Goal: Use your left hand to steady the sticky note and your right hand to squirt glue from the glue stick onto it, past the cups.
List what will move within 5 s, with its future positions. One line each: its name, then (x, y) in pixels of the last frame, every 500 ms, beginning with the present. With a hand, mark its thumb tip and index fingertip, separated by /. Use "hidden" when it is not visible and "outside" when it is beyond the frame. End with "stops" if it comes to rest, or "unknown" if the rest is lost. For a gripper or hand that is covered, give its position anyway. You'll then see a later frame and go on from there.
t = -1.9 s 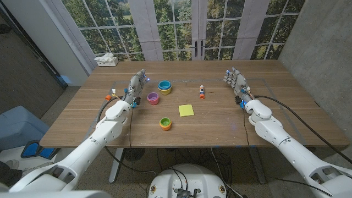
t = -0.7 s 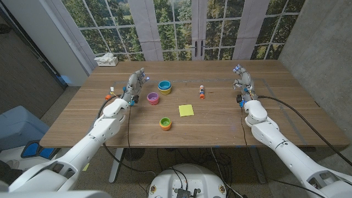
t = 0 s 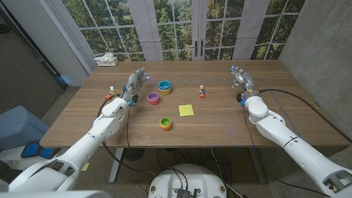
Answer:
right robot hand: (233, 88)/(233, 67) (232, 87)/(229, 65) (231, 84)/(224, 64) (226, 80)/(219, 64) (219, 75)/(215, 65) (216, 77)/(211, 69) (214, 79)/(208, 71) (211, 80)/(205, 72) (209, 82)/(202, 74) (208, 84)/(200, 77) (206, 87)/(198, 81)

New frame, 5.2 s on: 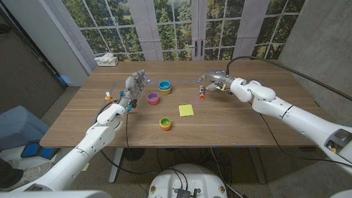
right robot hand: (206, 89)/(198, 82) (205, 90)/(197, 84) (205, 92)/(197, 86) (205, 94)/(197, 89) (204, 95)/(196, 92) (203, 96)/(196, 93) (203, 96)/(196, 93) (202, 96)/(196, 93) (203, 94)/(197, 91) (204, 92)/(198, 88) (205, 89)/(199, 85)

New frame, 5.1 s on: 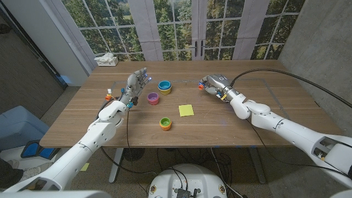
left robot hand: (151, 78)/(146, 68) (150, 78)/(147, 67) (150, 77)/(148, 67) (151, 77)/(150, 67) (152, 77)/(152, 67) (153, 78)/(155, 69) (156, 78)/(158, 71) (160, 79)/(161, 74) (163, 84)/(165, 78) (166, 88)/(169, 82) (170, 92)/(172, 86)
right robot hand: (205, 89)/(199, 84) (206, 87)/(200, 83) (207, 88)/(201, 82) (207, 88)/(202, 82) (208, 88)/(204, 82) (209, 90)/(205, 83) (209, 91)/(206, 84) (210, 92)/(206, 85) (209, 93)/(205, 86) (207, 94)/(204, 87) (206, 94)/(203, 87)

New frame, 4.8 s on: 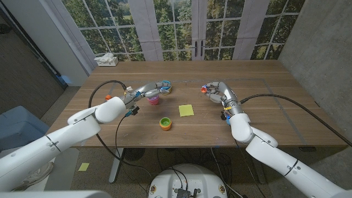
orange and white glue stick: (206, 91) (206, 92) (205, 93) (203, 94) (201, 95) (199, 96) (198, 96) (198, 96) (197, 96) (195, 96) (194, 96)
left robot hand: (168, 91)/(171, 85) (172, 95)/(174, 89) (175, 99)/(177, 93) (177, 103)/(178, 97) (177, 106)/(179, 100) (178, 109)/(180, 104) (179, 112)/(181, 107) (180, 115)/(182, 110) (181, 117)/(183, 111) stops
right robot hand: (206, 94)/(203, 87) (206, 95)/(202, 87) (204, 96)/(201, 88) (202, 97)/(200, 89) (199, 98)/(198, 90) (197, 99)/(196, 91) (196, 99)/(194, 91) (195, 99)/(193, 91) (194, 99)/(192, 91) stops

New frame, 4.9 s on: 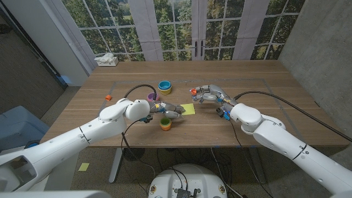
orange and white glue stick: (194, 96) (193, 96) (193, 96) (193, 97) (193, 97) (193, 98) (193, 99) (193, 101) (192, 102) (192, 103) (191, 100)
right robot hand: (192, 98)/(190, 91) (191, 97)/(189, 91) (190, 97)/(189, 91) (190, 97)/(189, 92) (190, 98)/(189, 93) (190, 99)/(189, 93) (191, 100)/(190, 95) (191, 101)/(189, 96) (190, 103)/(188, 98) (190, 103)/(188, 99) (189, 100)/(187, 96)

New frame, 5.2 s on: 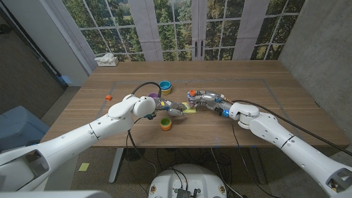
orange and white glue stick: (190, 98) (192, 96) (193, 95) (193, 94) (195, 92) (197, 90) (200, 87) (203, 85) (205, 84) (207, 83) (211, 82)
left robot hand: (186, 114)/(187, 109) (187, 114)/(187, 109) (188, 112)/(186, 110) (188, 109)/(186, 106) (187, 104)/(185, 102) (185, 100)/(184, 97) (181, 94)/(180, 89) (176, 89)/(175, 81) (174, 85)/(173, 78) (172, 83)/(172, 77) (170, 81)/(170, 75)
right robot hand: (189, 99)/(187, 95) (190, 97)/(188, 92) (191, 96)/(189, 91) (192, 96)/(190, 90) (193, 94)/(192, 88) (196, 91)/(194, 86) (199, 89)/(198, 84) (204, 88)/(201, 82) (206, 88)/(203, 80) (209, 87)/(205, 79) (212, 86)/(208, 78)

